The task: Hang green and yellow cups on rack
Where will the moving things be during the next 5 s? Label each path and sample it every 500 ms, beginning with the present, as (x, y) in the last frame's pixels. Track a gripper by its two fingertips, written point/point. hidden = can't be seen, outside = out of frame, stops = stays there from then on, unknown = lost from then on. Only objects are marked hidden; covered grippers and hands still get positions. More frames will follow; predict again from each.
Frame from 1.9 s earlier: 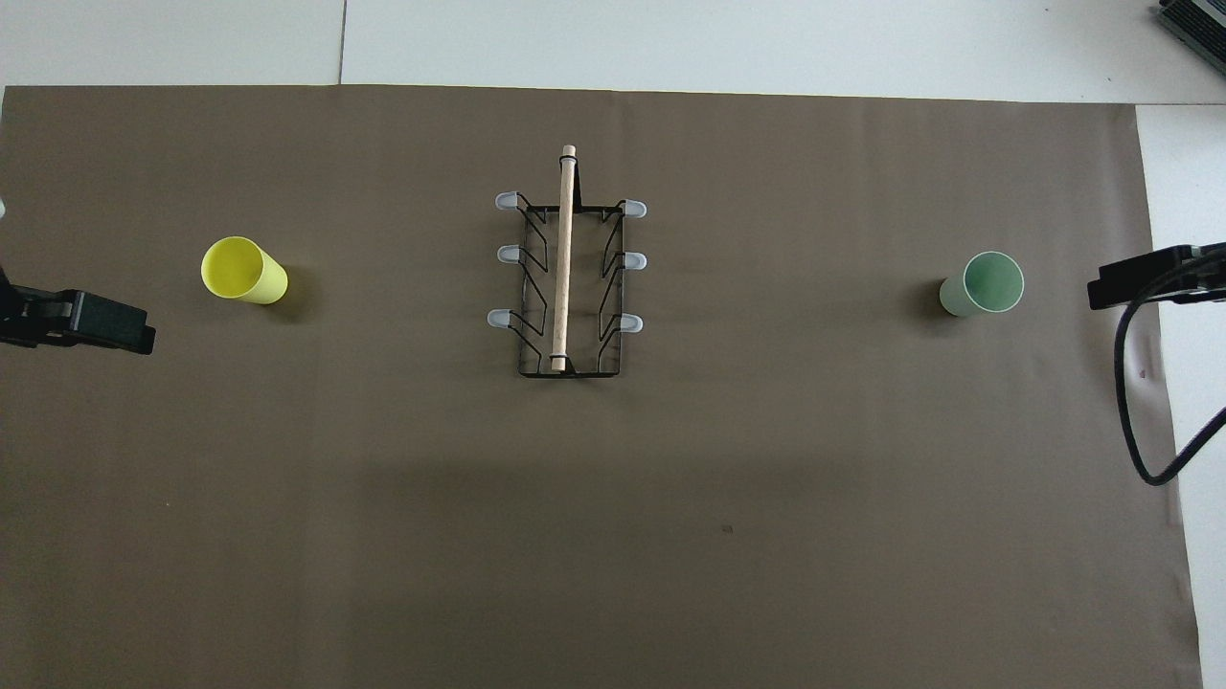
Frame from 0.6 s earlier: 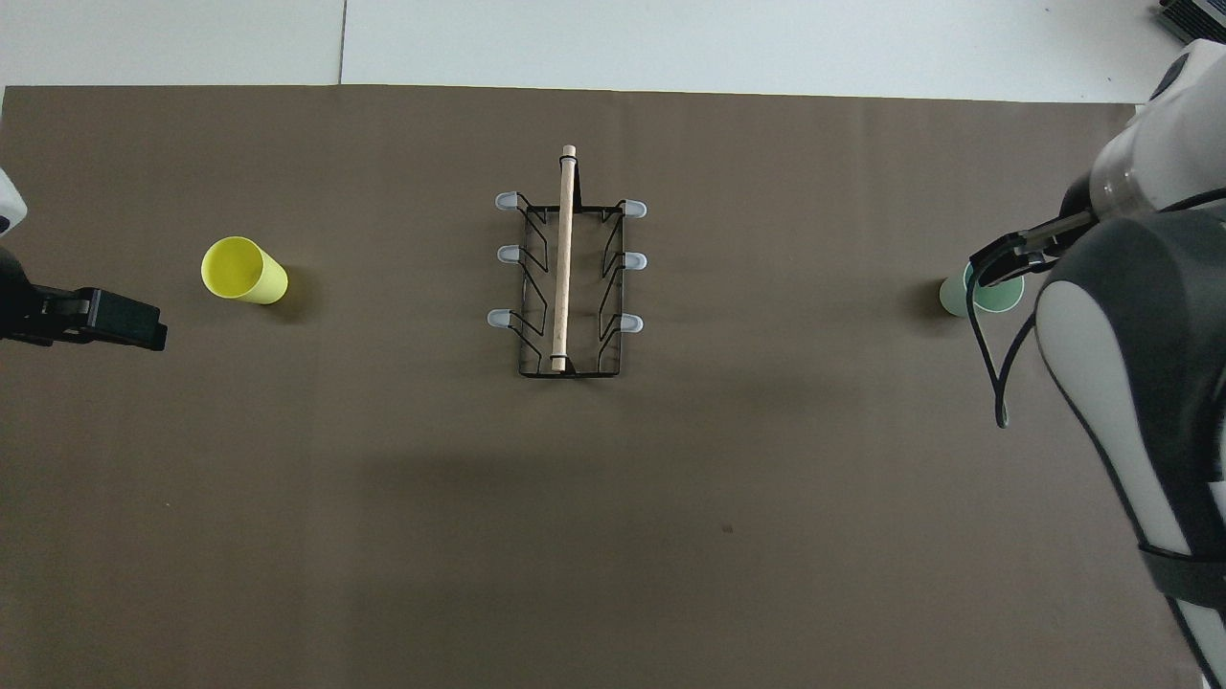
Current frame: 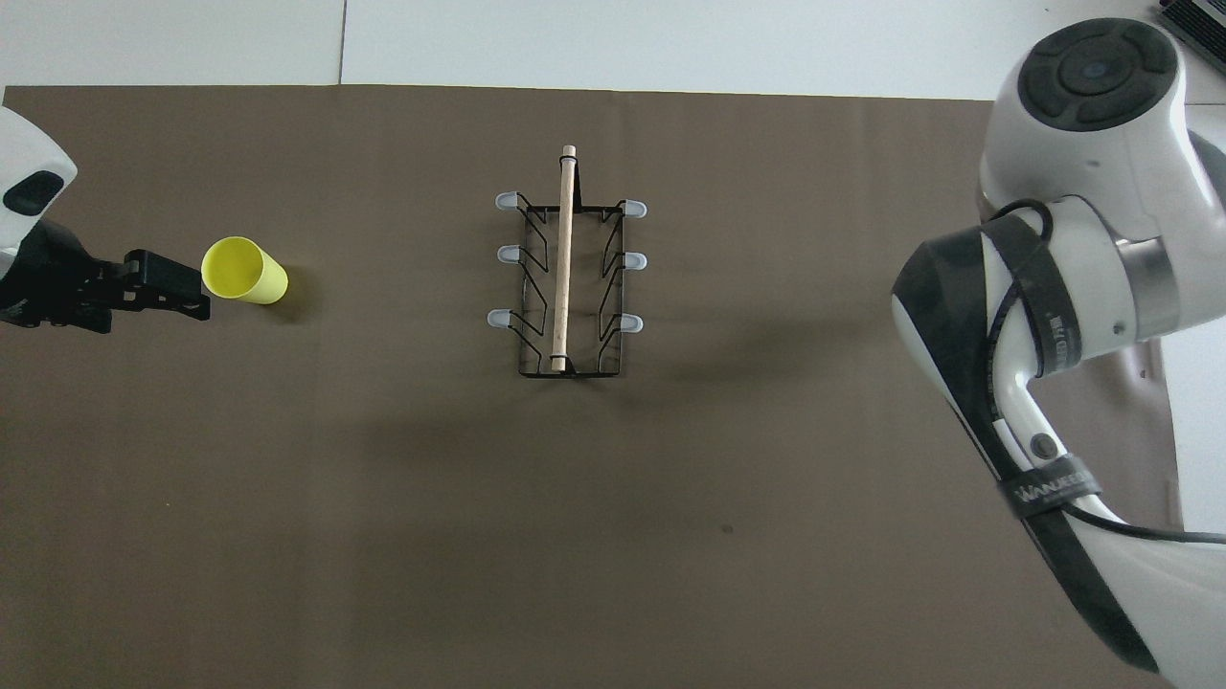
green cup: hidden hidden (983, 285) (983, 285) (983, 285) (983, 285) (983, 285) (983, 285) (987, 283) (998, 281) (1008, 279)
robot's left gripper: (205, 280)/(125, 314) (167, 237)/(134, 309) (146, 206)/(158, 283) (147, 236)/(173, 301) (162, 255)/(197, 315) (184, 267)/(223, 324) (200, 267)/(241, 321) (215, 267)/(255, 320) (225, 262)/(267, 314) (227, 260)/(268, 309) (228, 253)/(271, 300)
robot's right gripper: (1032, 203)/(969, 272) (1023, 187)/(990, 267) (963, 199)/(955, 275) (904, 230)/(904, 299) (900, 247)/(906, 312) (919, 246)/(931, 310) (934, 251)/(950, 315) (957, 253)/(973, 316) (973, 251)/(989, 314) (982, 259)/(994, 305) (997, 251)/(1003, 300)

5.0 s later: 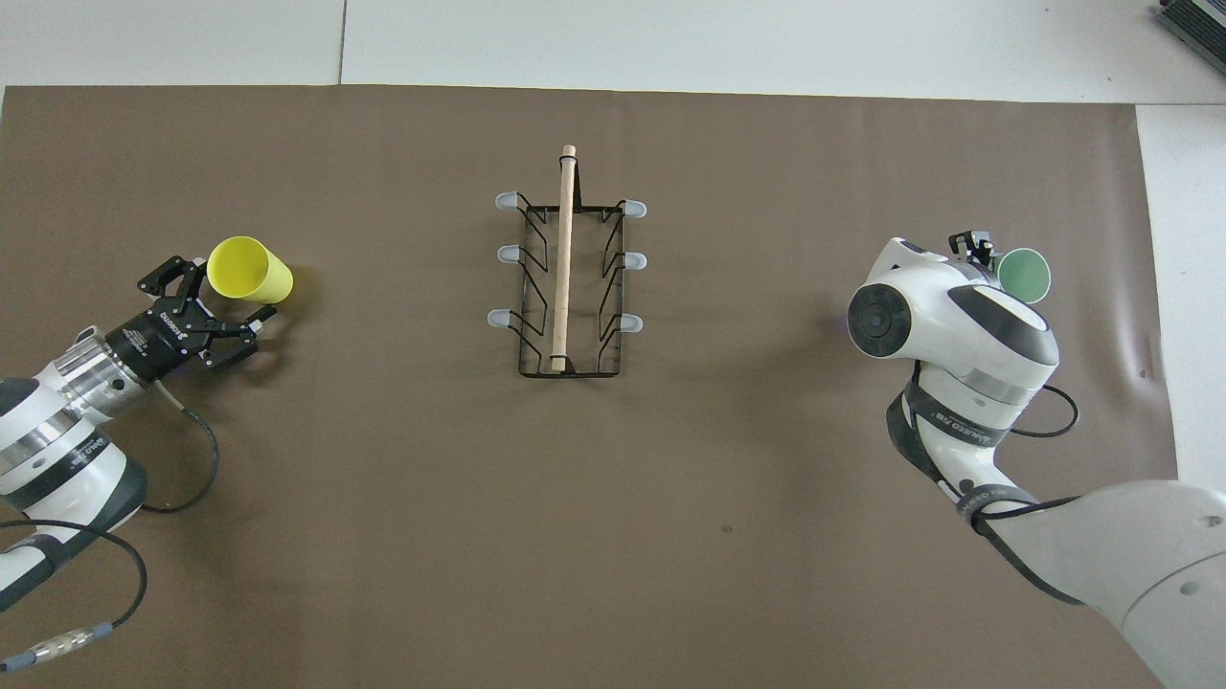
yellow cup: (249, 270) (249, 269) (249, 268) (228, 244) (226, 230) (215, 228) (174, 226) (155, 230) (139, 235) stops
green cup: (1011, 279) (970, 276) (929, 272) (838, 274) (786, 255) (744, 217) (645, 242) (627, 286) (619, 302) stops
robot's left gripper: (227, 253)/(270, 300) (235, 249)/(278, 295) (247, 249)/(280, 285) (217, 227)/(253, 265) (220, 203)/(251, 252) (195, 190)/(209, 247) (172, 189)/(162, 247) (152, 192)/(123, 248) (127, 194)/(92, 249) stops
robot's right gripper: (999, 251)/(1006, 299) (972, 253)/(968, 303) (935, 250)/(918, 300) (853, 262)/(822, 305) (789, 230)/(748, 265) (739, 190)/(698, 221) (644, 243)/(595, 273) (629, 284)/(583, 315) stops

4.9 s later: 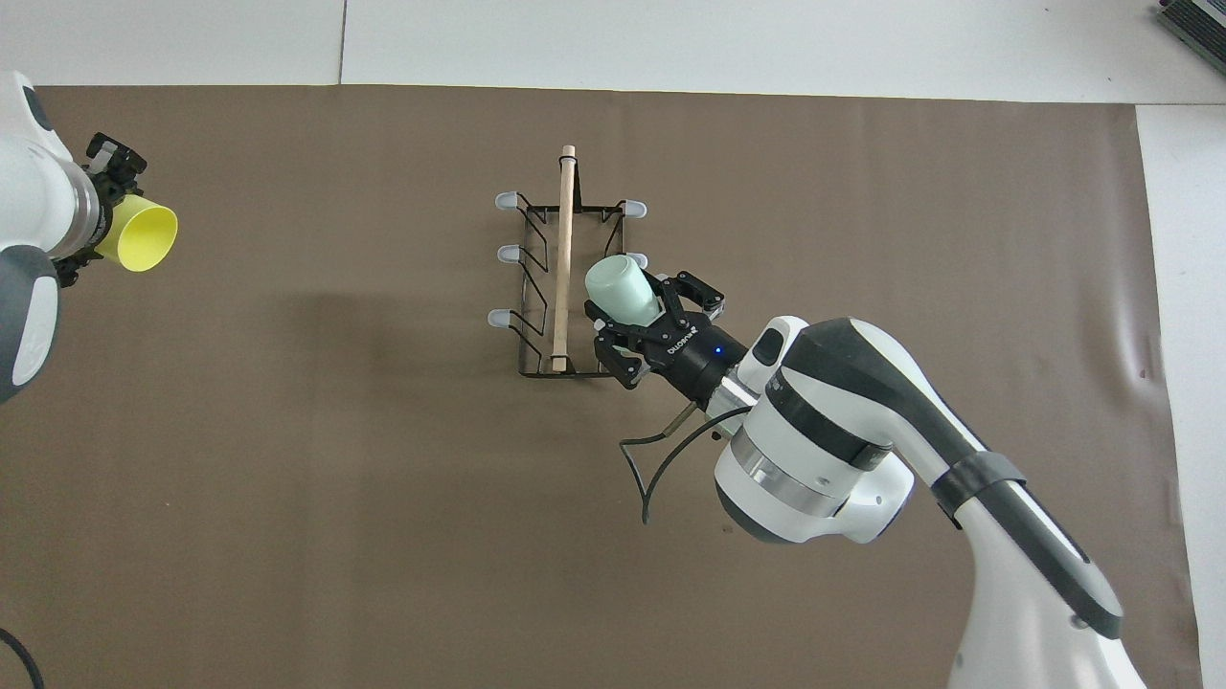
yellow cup: (136, 232) (136, 230) (147, 233) (164, 236) hidden hidden hidden (341, 295) (394, 278) (429, 289) (456, 312)
green cup: (623, 291) (621, 312) (626, 323) (630, 334) (626, 335) (626, 335) (627, 334) (628, 333) hidden hidden hidden
robot's left gripper: (126, 191)/(91, 247) (126, 189)/(89, 245) (159, 198)/(115, 250) (204, 218)/(159, 273) (272, 255)/(234, 313) (312, 271)/(281, 330) (350, 273)/(326, 333) (362, 269)/(339, 330) (424, 253)/(404, 311) (450, 268)/(427, 326) (463, 287)/(440, 343)
robot's right gripper: (629, 275)/(587, 307) (624, 295)/(584, 326) (634, 300)/(582, 338) (685, 277)/(619, 315) (742, 232)/(673, 280) (741, 192)/(680, 259) (702, 180)/(670, 266) (785, 228)/(781, 315) (863, 269)/(856, 354) (905, 278)/(870, 354) (966, 305)/(897, 355)

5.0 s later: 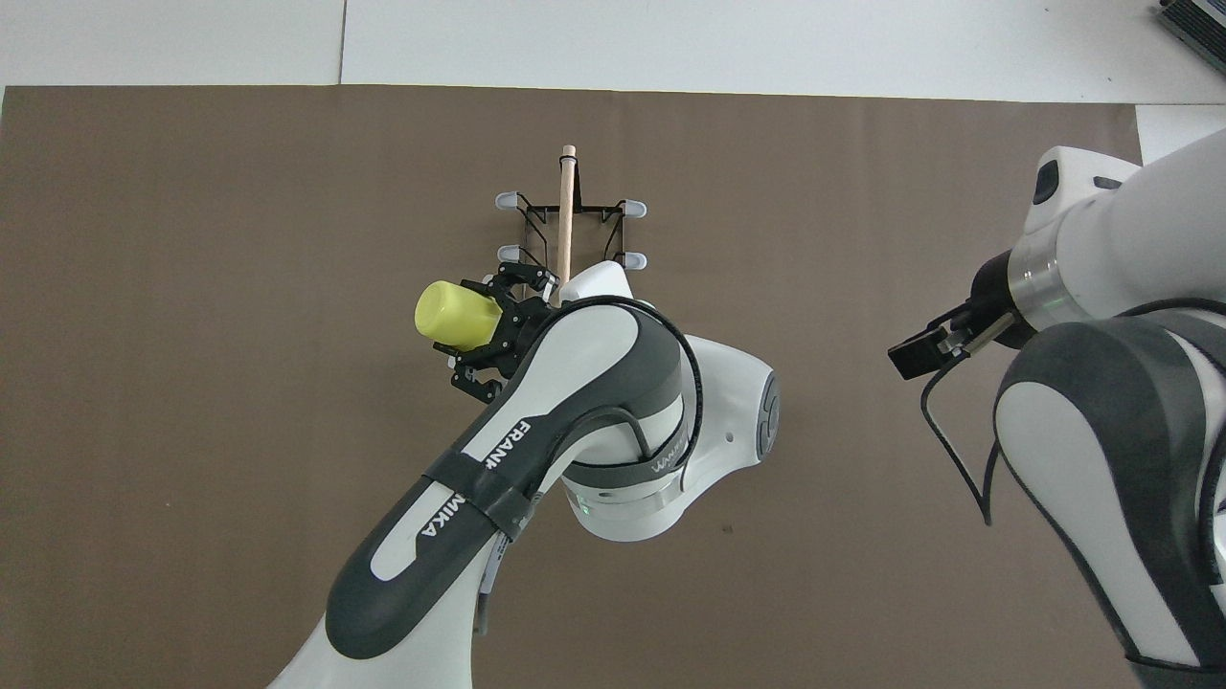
yellow cup: (458, 314) (458, 315) (469, 319) (482, 321) (501, 322) hidden (515, 323) stops
robot's left gripper: (463, 287)/(440, 343) (459, 287)/(437, 342) (468, 290)/(447, 345) (485, 293)/(463, 347) (495, 285)/(466, 358) (476, 267)/(451, 345) (343, 176)/(316, 267) (227, 141)/(180, 228) (197, 185)/(116, 245) (170, 263)/(70, 284) (162, 321)/(54, 326)
robot's right gripper: (969, 307)/(898, 355) (1124, 302)/(1029, 332) (1204, 316)/(1107, 332) (1187, 306)/(1089, 321) (1173, 306)/(1075, 322) (1153, 305)/(1055, 325) (1141, 313)/(1042, 334) stops

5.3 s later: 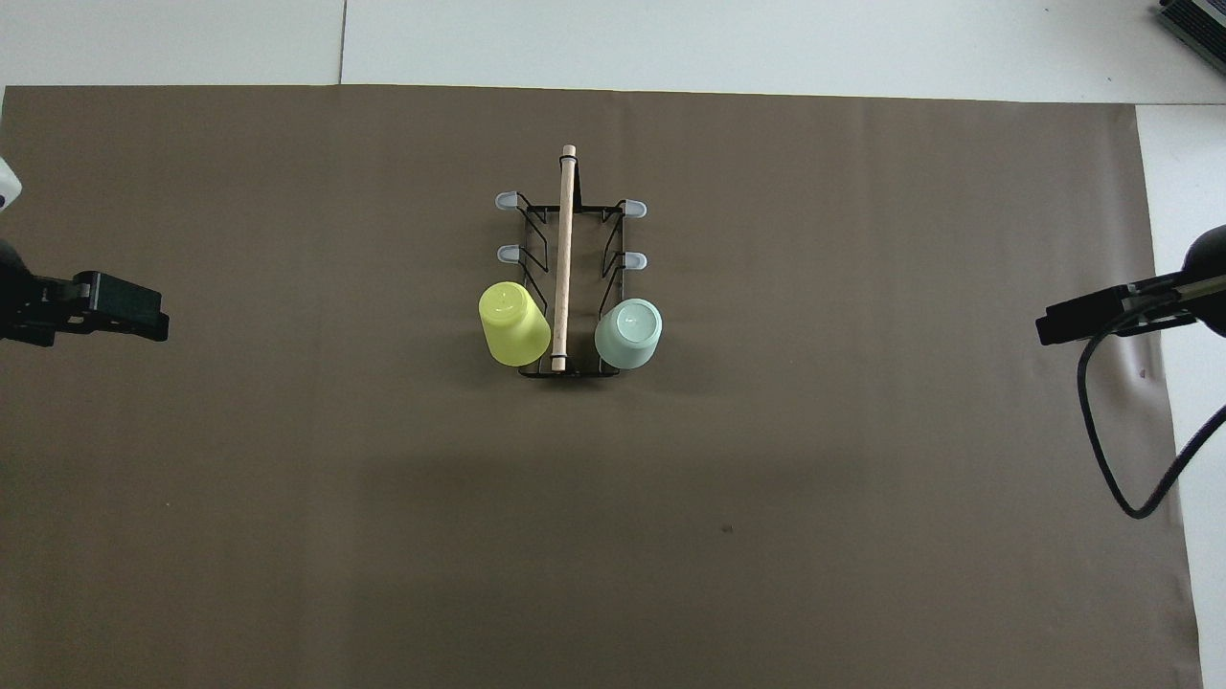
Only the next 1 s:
robot's left gripper: (156, 328)/(48, 334) (138, 333)/(26, 339) (135, 342)/(23, 343)

